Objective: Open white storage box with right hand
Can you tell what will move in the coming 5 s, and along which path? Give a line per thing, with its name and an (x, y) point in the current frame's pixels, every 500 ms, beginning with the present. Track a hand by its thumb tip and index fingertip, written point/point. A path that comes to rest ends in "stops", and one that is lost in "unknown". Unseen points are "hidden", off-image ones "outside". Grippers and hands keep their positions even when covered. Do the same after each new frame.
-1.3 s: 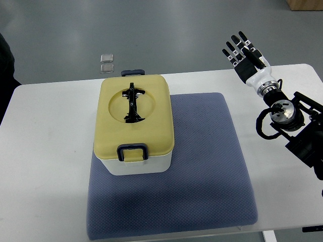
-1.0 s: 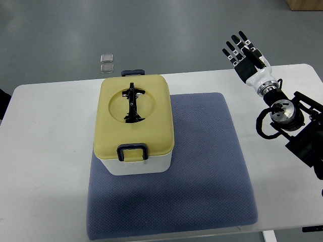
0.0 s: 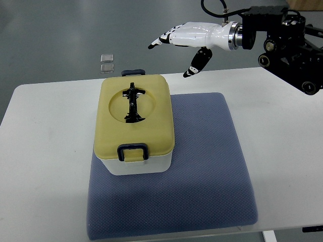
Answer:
yellow lid with black handle: (134, 116) (133, 117) (132, 117) (134, 116) (134, 116) (141, 110) (159, 94) (178, 78) (213, 98) (217, 122) (205, 141)
white five-fingered robot hand: (184, 76)/(149, 48) (167, 87)/(131, 61) (153, 97)/(116, 72) (145, 101)/(108, 73) (137, 102)/(100, 77) (143, 95)/(110, 77) (163, 75)/(135, 63) (182, 55)/(160, 48) (222, 78)/(202, 72) (224, 104)/(206, 99) (206, 125)/(177, 110)

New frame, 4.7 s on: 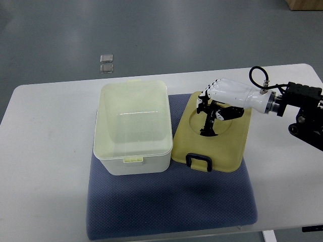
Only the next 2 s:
yellow lid with black handle: (212, 132) (200, 148) stops
white storage box: (134, 127) (126, 125) (128, 127) stops
white five-fingered robot hand: (217, 115)/(198, 111) (198, 132)/(163, 109) (209, 133)/(173, 104) (221, 106)/(192, 75) (229, 29)/(243, 7)

